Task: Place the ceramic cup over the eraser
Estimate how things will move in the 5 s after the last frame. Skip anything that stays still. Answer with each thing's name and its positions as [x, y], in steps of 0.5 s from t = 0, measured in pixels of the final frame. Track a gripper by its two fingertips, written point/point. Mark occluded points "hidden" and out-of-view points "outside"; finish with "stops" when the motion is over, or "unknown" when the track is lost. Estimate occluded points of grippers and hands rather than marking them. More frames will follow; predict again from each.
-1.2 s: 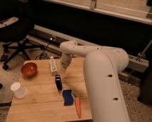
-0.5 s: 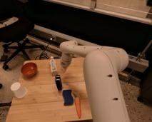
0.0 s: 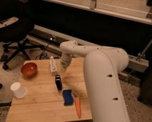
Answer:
robot's right gripper: [61, 72]/[62, 71] [61, 72]/[62, 71] [61, 72]/[62, 70] [61, 71]/[62, 70] [61, 64]/[62, 63] [49, 65]/[51, 60] [37, 73]/[39, 58] [31, 77]/[31, 62] [31, 77]/[31, 62] [31, 76]/[30, 61] [15, 77]/[13, 60]

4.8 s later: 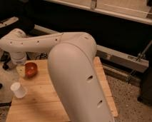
white ceramic cup: [19, 90] [19, 90] [19, 90] [19, 90] [18, 91] [21, 87] [28, 81] [38, 75] [47, 71] [53, 74] [57, 76]
robot's right gripper: [21, 76]/[20, 60] [10, 82]/[5, 65] [12, 90]/[6, 75] [18, 93]/[11, 80] [15, 92]/[11, 86] [14, 85]/[13, 84] [27, 78]/[27, 77] [38, 69]/[37, 68] [43, 66]/[43, 65] [50, 68]/[50, 67] [54, 71]/[54, 69]

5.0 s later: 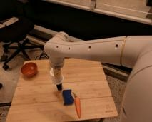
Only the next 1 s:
white ceramic cup: [57, 76] [56, 81] [57, 80]
robot's right gripper: [54, 71]/[54, 69] [54, 80]/[52, 69] [55, 83]/[52, 67]

